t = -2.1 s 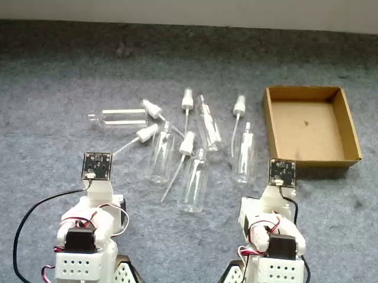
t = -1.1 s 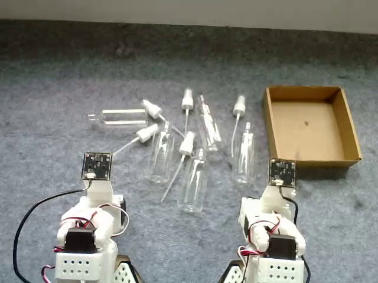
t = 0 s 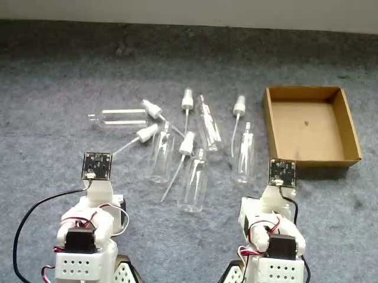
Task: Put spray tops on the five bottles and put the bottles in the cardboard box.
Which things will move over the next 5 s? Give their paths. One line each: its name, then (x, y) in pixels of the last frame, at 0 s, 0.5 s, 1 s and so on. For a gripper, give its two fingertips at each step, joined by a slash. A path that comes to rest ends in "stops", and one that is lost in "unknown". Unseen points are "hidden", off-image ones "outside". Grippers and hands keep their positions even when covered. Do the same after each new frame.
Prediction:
right gripper: (269, 188)/(273, 189) (269, 188)/(273, 189) (269, 188)/(273, 189) (269, 188)/(273, 189) (269, 188)/(273, 189) (269, 187)/(273, 188) (268, 187)/(272, 187) (265, 188)/(270, 188) (268, 192)/(272, 190) (283, 190)/(288, 190) (265, 153)/(271, 153)

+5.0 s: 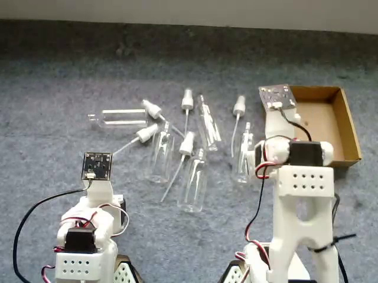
clear plastic bottle: (245, 154) (245, 154) (245, 154) (245, 154) (251, 145) (259, 134) (266, 122) (263, 130) (260, 138) (257, 145) (253, 149)
right gripper: (265, 153)/(271, 153) (241, 143)/(258, 143) (233, 149)/(263, 149) (234, 153)/(261, 152) (240, 145)/(266, 143) (246, 135)/(274, 131) (252, 124)/(281, 120) (248, 130)/(277, 126) (244, 136)/(274, 133) (240, 142)/(270, 139) (237, 145)/(266, 144)

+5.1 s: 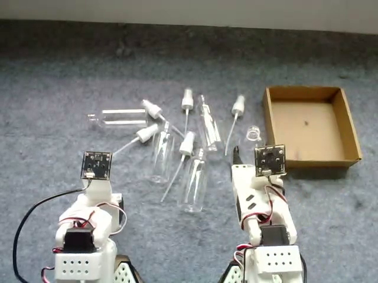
clear plastic bottle: (253, 150) (253, 150) (253, 150) (253, 150) (253, 150) (253, 150) (253, 150) (253, 150) (253, 150) (247, 149) (238, 147)
white spray top: (131, 141) (131, 141) (131, 141) (131, 141) (131, 141) (131, 141) (130, 139) (130, 139) (131, 139) (140, 131) (152, 117)
left gripper: (101, 177)/(106, 177) (96, 175)/(100, 176) (90, 158)/(95, 160) (99, 144)/(106, 150) (117, 132)/(127, 142) (131, 124)/(142, 138) (136, 124)/(146, 139) (136, 124)/(146, 140) (138, 129)/(144, 140) (144, 123)/(149, 131) (152, 109)/(158, 116)
right gripper: (236, 146)/(266, 144) (236, 145)/(266, 143) (236, 145)/(266, 143) (236, 145)/(266, 143) (236, 145)/(266, 143) (236, 145)/(266, 143) (236, 145)/(266, 143) (236, 145)/(266, 143) (236, 145)/(266, 143) (230, 144)/(260, 141) (221, 143)/(251, 138)

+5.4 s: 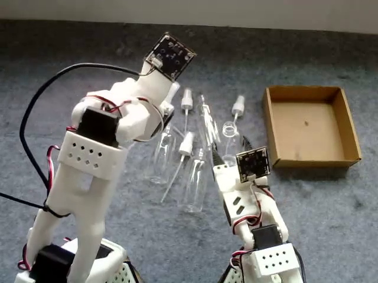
white spray top: (161, 106) hidden (212, 58) (224, 79) (232, 96) (231, 111) (225, 124) (225, 128) stops
left gripper: (158, 97)/(166, 104) (191, 65)/(207, 72) (202, 51)/(224, 59) (212, 75)/(236, 84) (221, 91)/(243, 100) (220, 108)/(240, 117) (213, 119)/(233, 128) (213, 121)/(231, 130) stops
right gripper: (213, 143)/(243, 136) (213, 136)/(245, 131) (214, 135)/(246, 133) (213, 136)/(245, 131) (213, 137)/(245, 132) (213, 137)/(245, 132) (213, 138)/(243, 130) stops

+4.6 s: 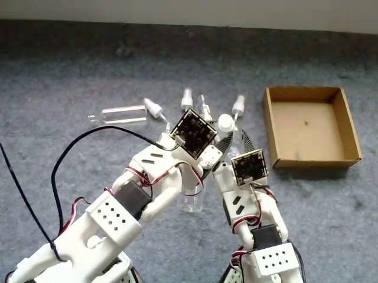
clear plastic bottle: (231, 142) (231, 141) (231, 141) (231, 140) (228, 140) (237, 139) (256, 139) (276, 139) (287, 124) (286, 106) (294, 94)
white spray top: (227, 130) (226, 128) (224, 126) (223, 119) (222, 120) (236, 122) (260, 122) (281, 121) (292, 104) (290, 86) (301, 73)
left gripper: (217, 121)/(233, 132) (215, 121)/(230, 131) (212, 120)/(228, 129) (208, 119)/(222, 128) (203, 122)/(215, 130) (184, 129)/(196, 135) (148, 136)/(161, 141) (119, 148)/(133, 151) (113, 163)/(126, 165) (102, 171)/(115, 172) (102, 176)/(115, 178)
right gripper: (214, 139)/(242, 129) (214, 138)/(242, 127) (214, 137)/(242, 124) (214, 136)/(242, 122) (211, 136)/(239, 122) (220, 132)/(251, 124) (240, 133)/(272, 132) (260, 135)/(293, 135) (270, 122)/(304, 122) (270, 111)/(301, 110) (279, 95)/(308, 97)

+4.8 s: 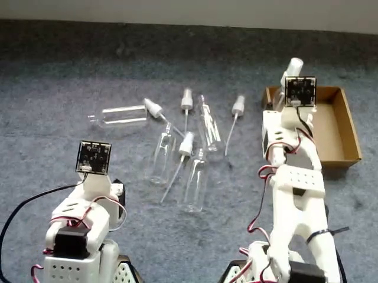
clear plastic bottle: (285, 99) (309, 87) (305, 80) (300, 80) (296, 81) (291, 82) (289, 93) (288, 104) (287, 95) (286, 85) (291, 87)
white spray top: (289, 79) (319, 65) (315, 58) (310, 60) (305, 61) (299, 62) hidden hidden hidden (289, 64) (298, 64)
right gripper: (269, 103)/(299, 103) (294, 83)/(321, 88) (291, 76)/(317, 81) (287, 76)/(313, 80) (283, 76)/(308, 80) (278, 75)/(304, 80) (278, 86)/(303, 90) (278, 96)/(302, 100) (278, 93)/(303, 95) (278, 89)/(304, 91) (278, 89)/(306, 92)

